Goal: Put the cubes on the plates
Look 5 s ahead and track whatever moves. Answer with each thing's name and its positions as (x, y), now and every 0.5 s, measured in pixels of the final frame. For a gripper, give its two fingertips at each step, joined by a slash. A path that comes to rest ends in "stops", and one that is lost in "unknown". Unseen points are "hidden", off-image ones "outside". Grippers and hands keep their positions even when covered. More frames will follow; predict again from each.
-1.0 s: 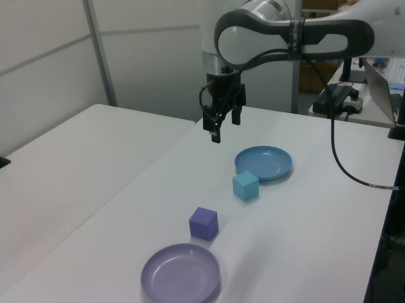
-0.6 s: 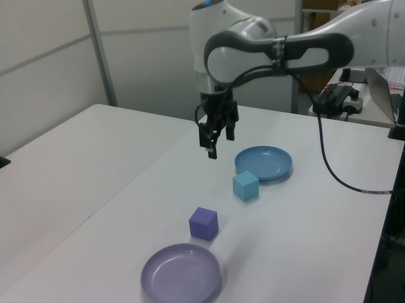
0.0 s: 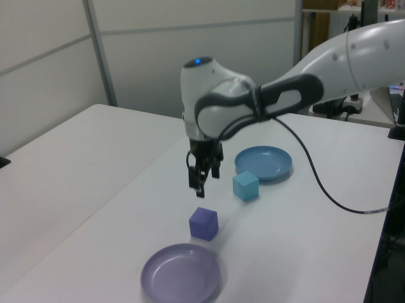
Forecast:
purple cube: (204, 223) (203, 223) (198, 225) (198, 225) (198, 222) (191, 223) (189, 251) (194, 267) (195, 271) stops
gripper: (216, 178)/(201, 196) (214, 199)/(199, 218) (212, 187)/(197, 206) (209, 208)/(196, 229) (209, 212)/(200, 225) (200, 209)/(193, 223) (196, 238)/(190, 255) (195, 226)/(185, 254) (236, 160)/(216, 177) (251, 179)/(229, 191) (257, 169)/(234, 180)

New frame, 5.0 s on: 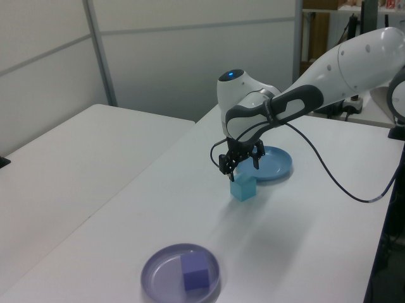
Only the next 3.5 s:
light blue cube: (243, 186) (243, 186) (242, 187) (242, 163) (267, 150) (258, 159) stops
gripper: (256, 168)/(234, 180) (257, 172)/(235, 184) (251, 182)/(236, 191) (249, 160)/(236, 168) (276, 145)/(264, 152) (258, 143)/(240, 156) (246, 125)/(226, 137) (235, 128)/(216, 144)

